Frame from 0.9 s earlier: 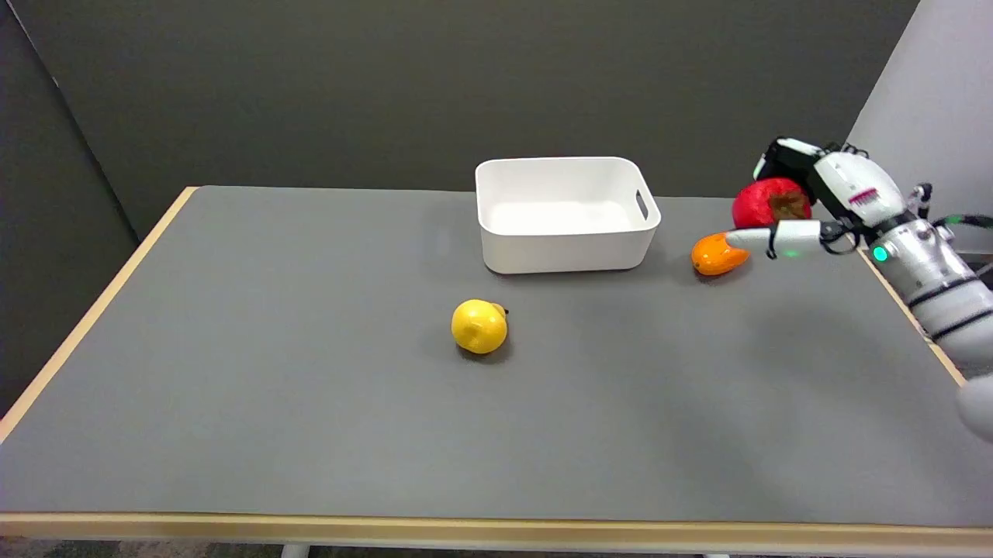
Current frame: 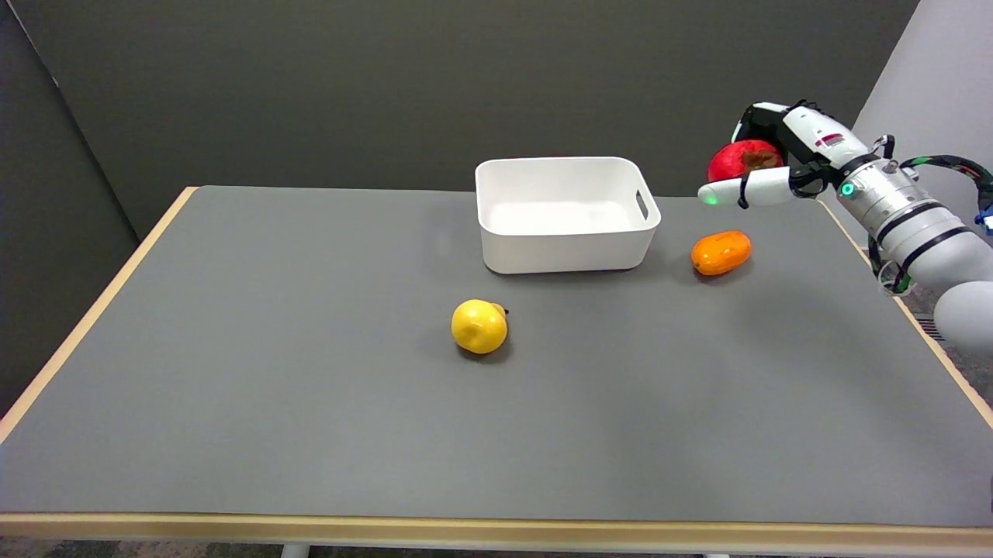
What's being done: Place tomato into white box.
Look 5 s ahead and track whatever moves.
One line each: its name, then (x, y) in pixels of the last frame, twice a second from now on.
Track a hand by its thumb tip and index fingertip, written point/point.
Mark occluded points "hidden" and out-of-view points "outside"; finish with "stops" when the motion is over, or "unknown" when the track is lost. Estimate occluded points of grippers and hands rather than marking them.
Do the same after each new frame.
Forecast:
red tomato: (746, 171) (711, 174) (642, 176) (565, 155) (540, 136) (554, 141) (562, 200) stops
white five-fingered robot hand: (703, 194)/(735, 139) (672, 198)/(700, 145) (607, 201)/(629, 149) (534, 185)/(551, 130) (511, 169)/(526, 113) (545, 172)/(524, 115) (526, 155)/(532, 99) (526, 151)/(535, 91) (541, 134)/(546, 68) (552, 119)/(554, 47) (544, 127)/(547, 50)

